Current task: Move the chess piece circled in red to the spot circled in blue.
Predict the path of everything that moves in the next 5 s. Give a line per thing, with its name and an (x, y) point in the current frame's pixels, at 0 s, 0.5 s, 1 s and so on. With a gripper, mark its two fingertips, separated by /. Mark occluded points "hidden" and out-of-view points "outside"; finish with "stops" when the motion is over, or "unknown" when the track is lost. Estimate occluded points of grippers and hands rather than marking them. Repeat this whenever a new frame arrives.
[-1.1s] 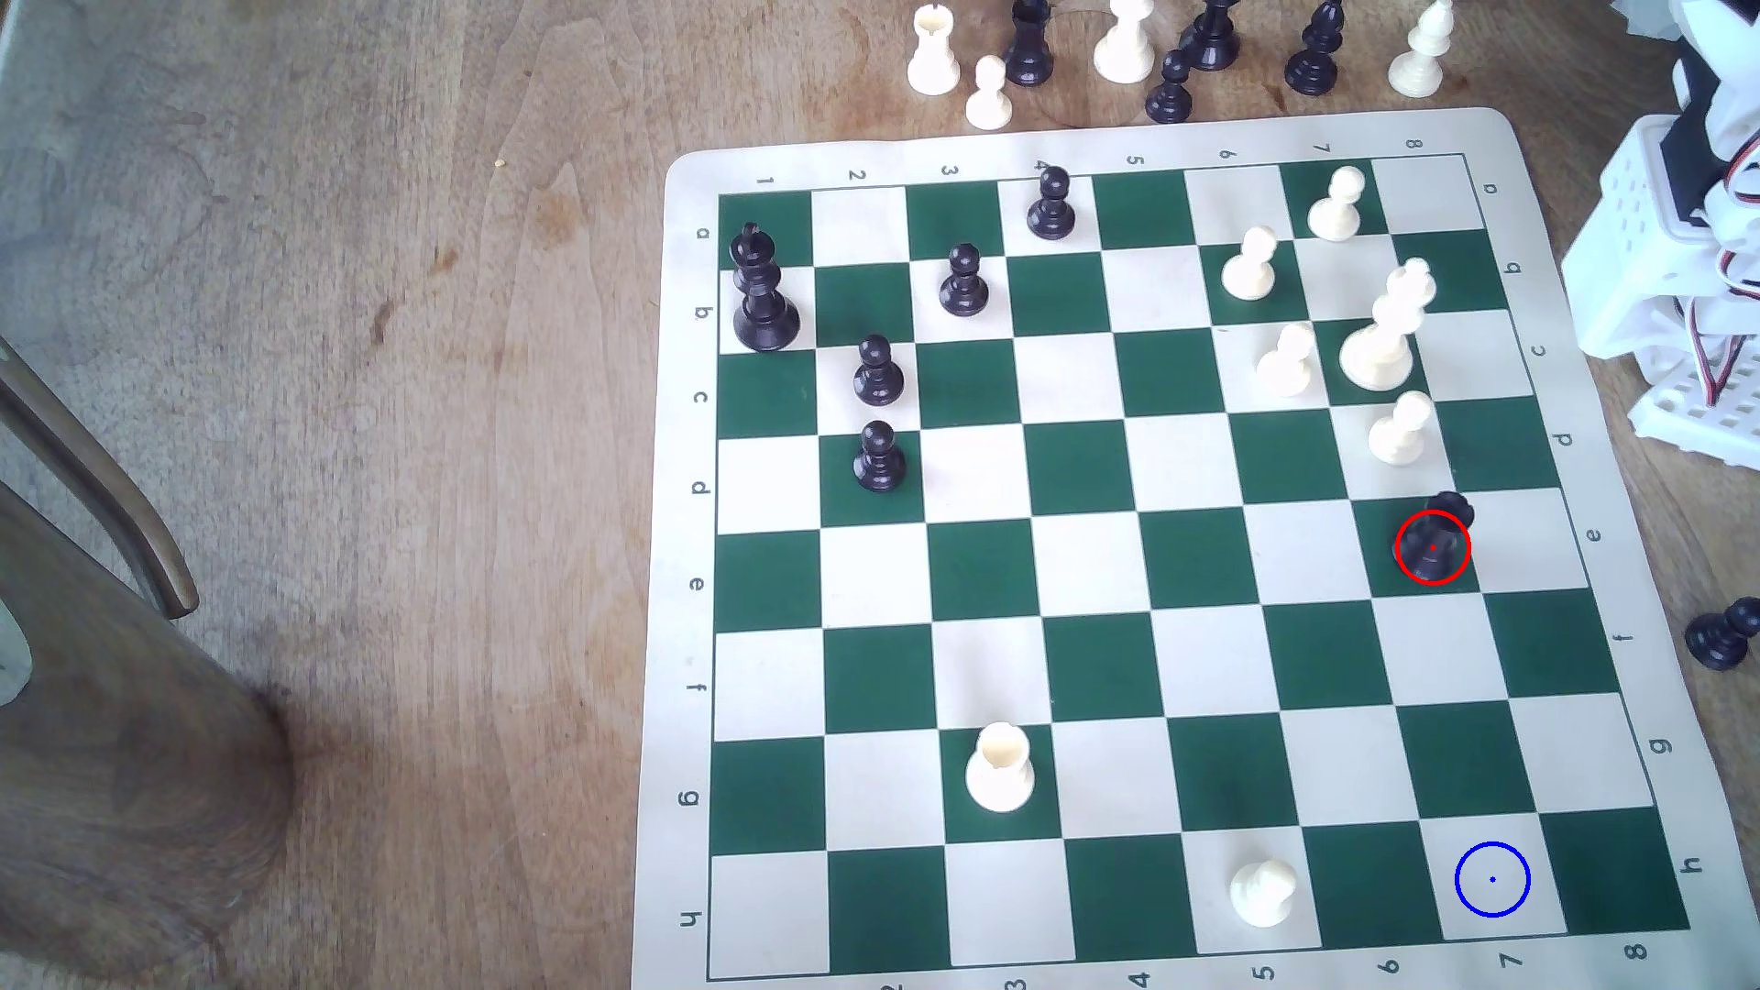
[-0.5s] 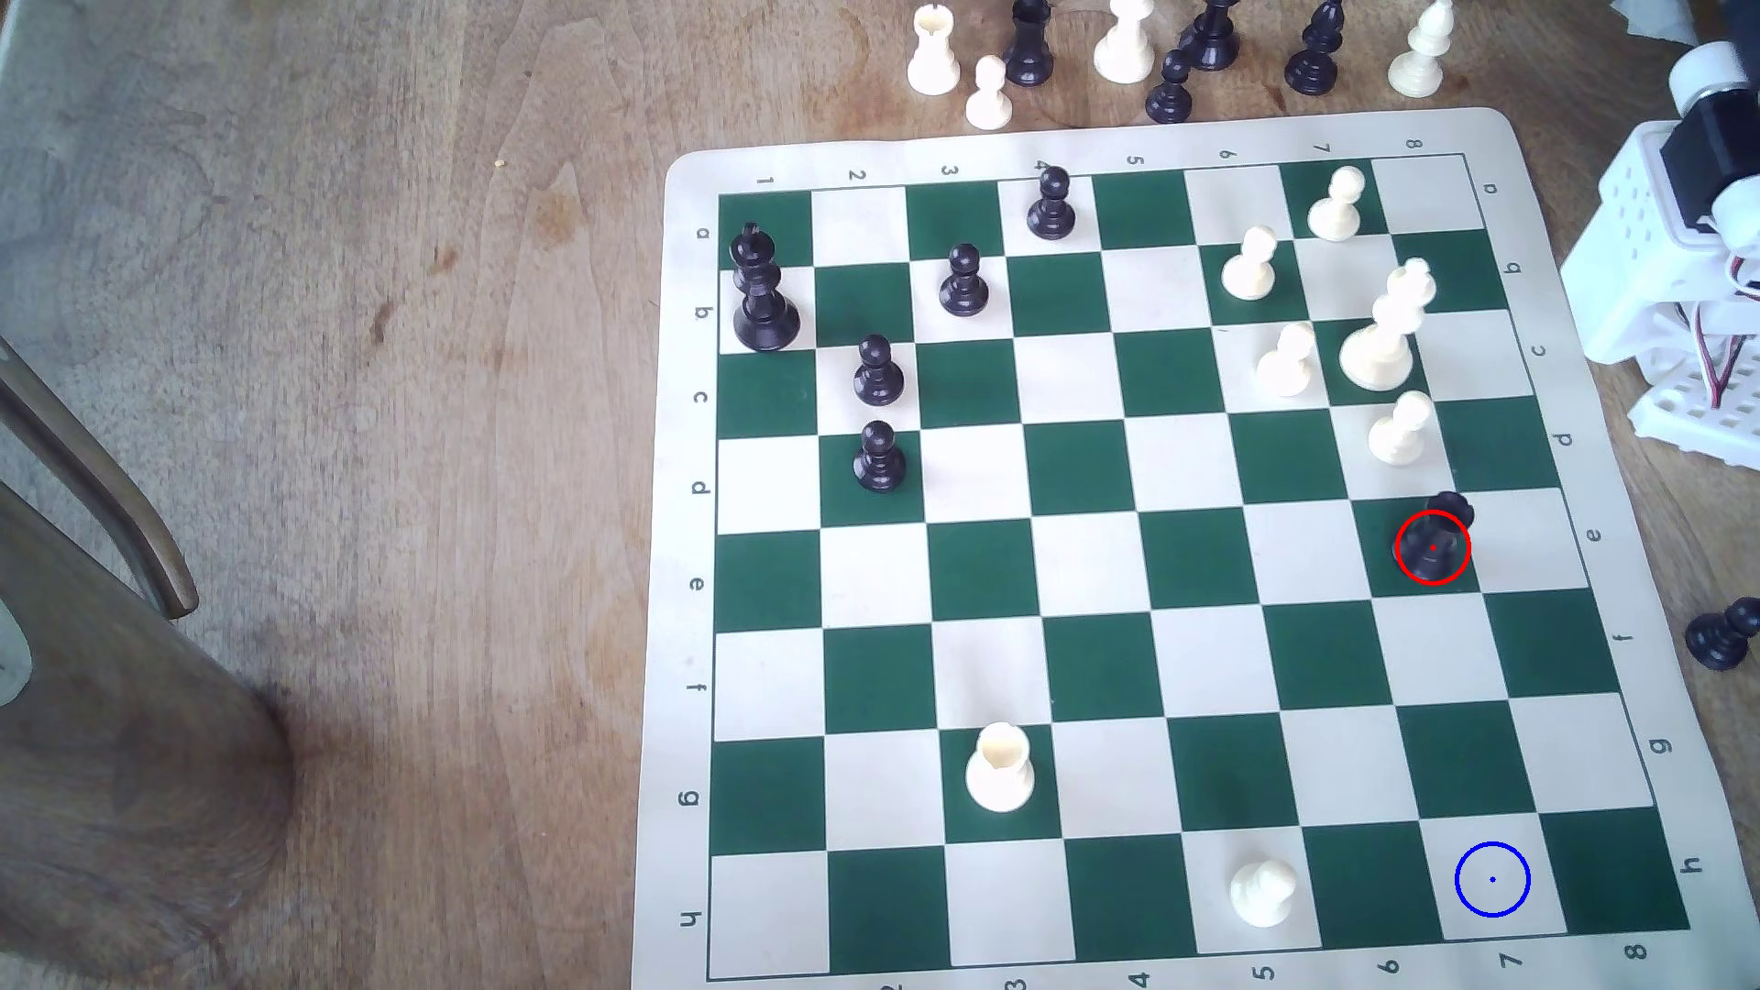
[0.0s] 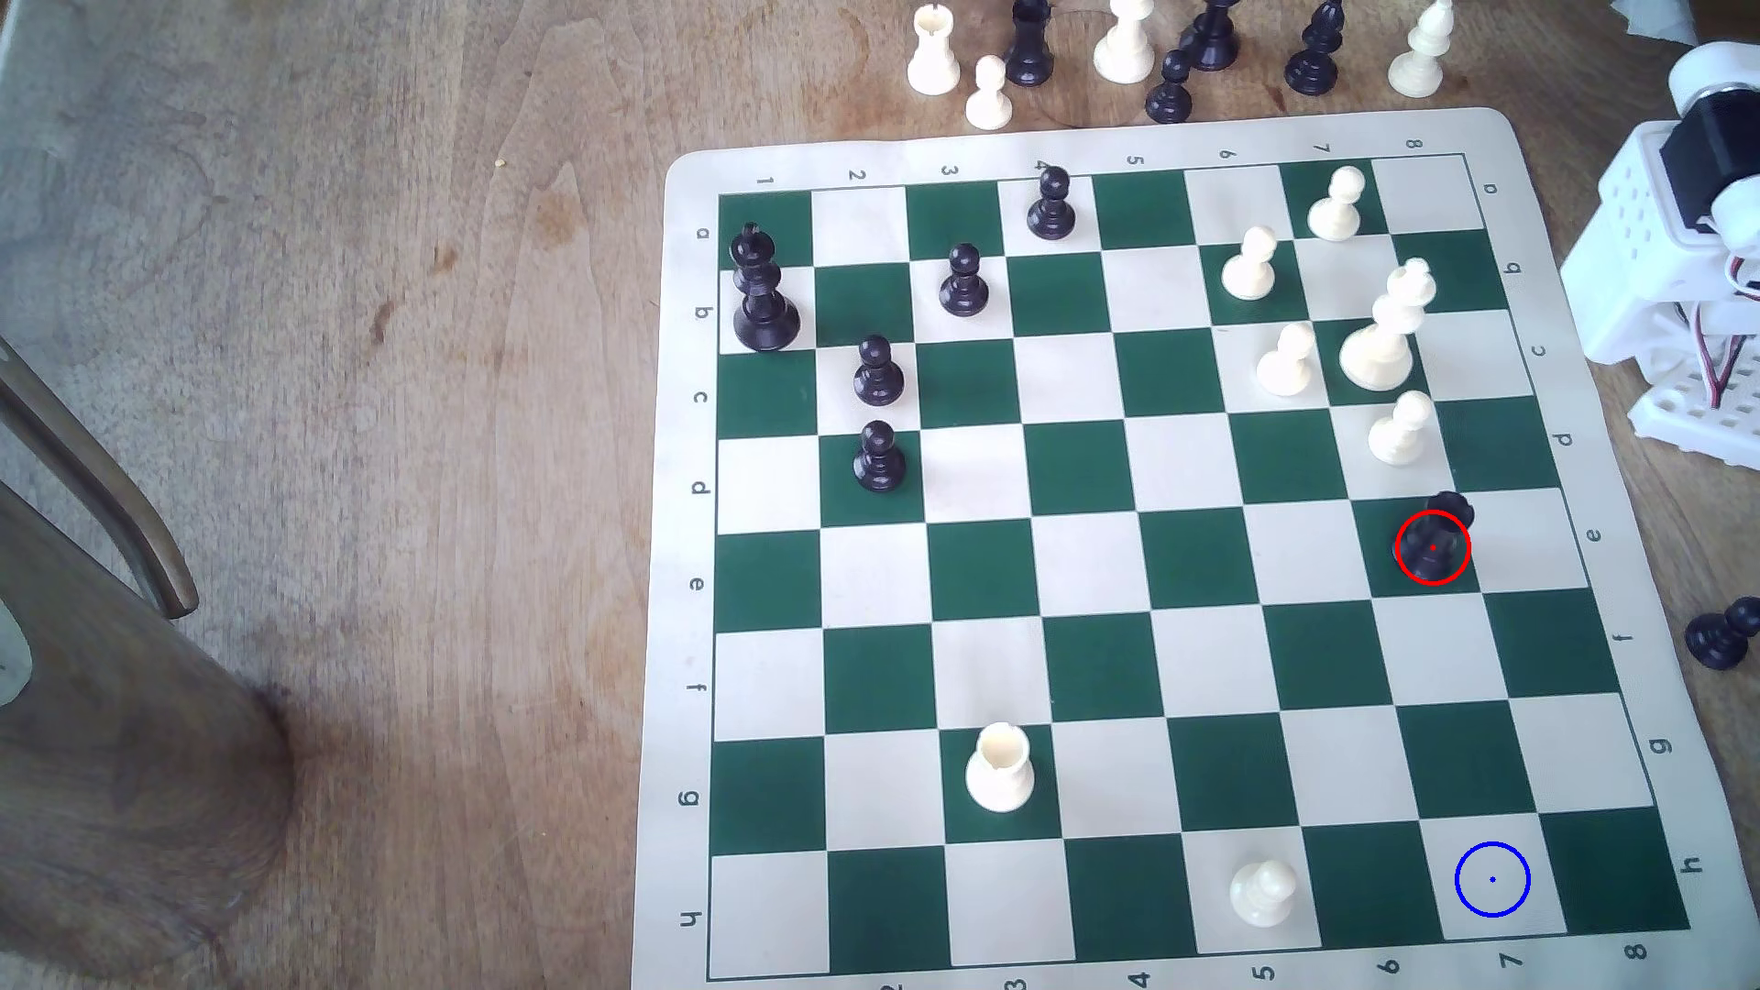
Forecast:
gripper: outside outside (1461, 152)/(1476, 173) (1451, 281)/(1451, 282) (1506, 437)/(1521, 487) (1477, 483)/(1499, 546) (1438, 482)/(1456, 542) (1420, 502)/(1435, 555) (1421, 507)/(1434, 551) (1430, 514)/(1436, 533) (1436, 489)/(1442, 506)

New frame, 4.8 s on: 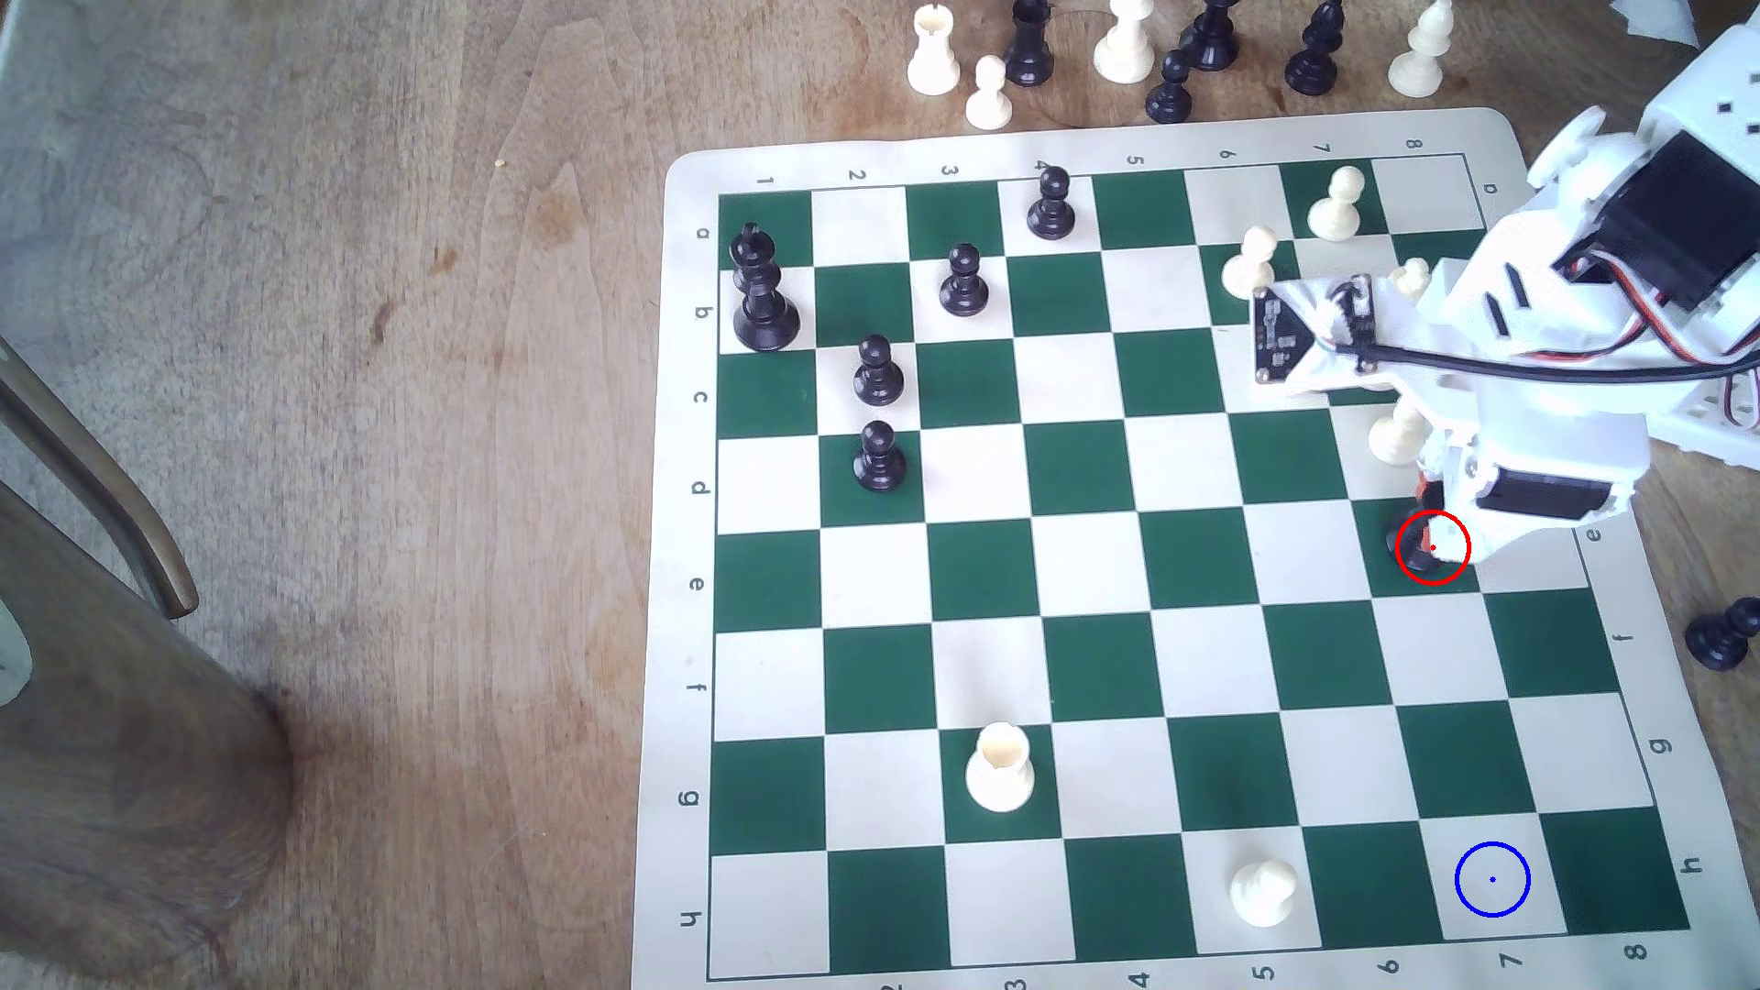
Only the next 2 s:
black chess piece: (1433, 536) (1447, 550) (1474, 690) (1501, 830) (1509, 873)
gripper: (1425, 519)/(1431, 535) (1446, 548)/(1455, 566) (1501, 749)/(1515, 768) (1505, 833)/(1520, 852) (1517, 841)/(1532, 859)

